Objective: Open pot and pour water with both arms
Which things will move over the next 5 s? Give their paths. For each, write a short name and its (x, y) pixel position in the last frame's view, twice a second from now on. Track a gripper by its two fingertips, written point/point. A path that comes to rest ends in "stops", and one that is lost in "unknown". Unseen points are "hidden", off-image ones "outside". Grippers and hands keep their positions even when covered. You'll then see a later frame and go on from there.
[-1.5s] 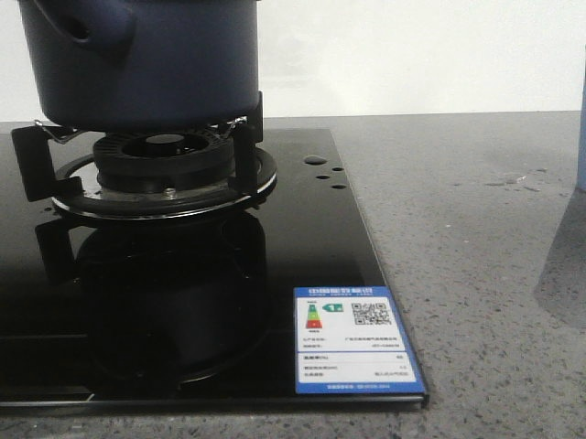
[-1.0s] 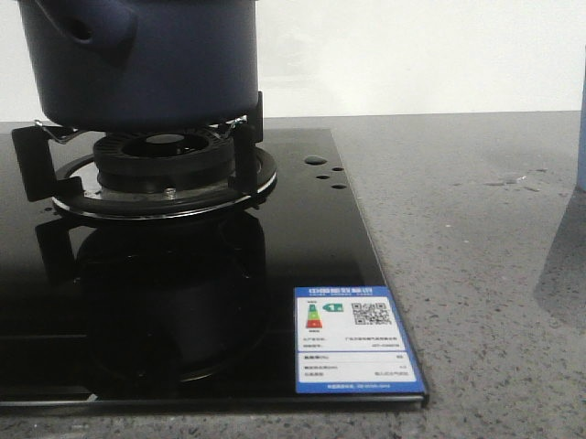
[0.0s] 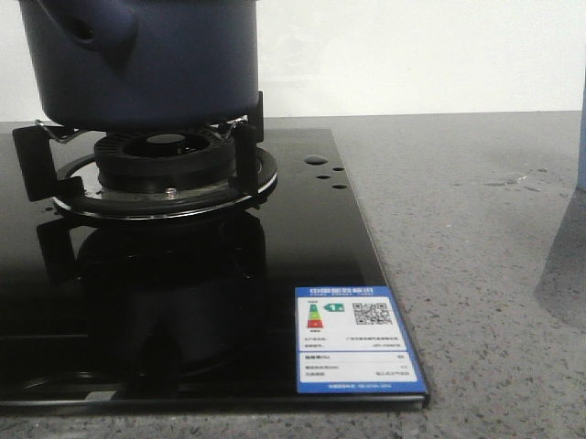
light blue cup: (582, 126) (582, 126) (583, 126) (583, 125) (583, 125) (584, 124) (575, 98) (520, 49) (418, 15) (357, 5) hidden
right gripper: outside outside outside outside (570, 135)/(584, 122) (570, 135)/(584, 121) (549, 117)/(570, 104) (473, 67)/(506, 57) (370, 9)/(402, 6) outside outside

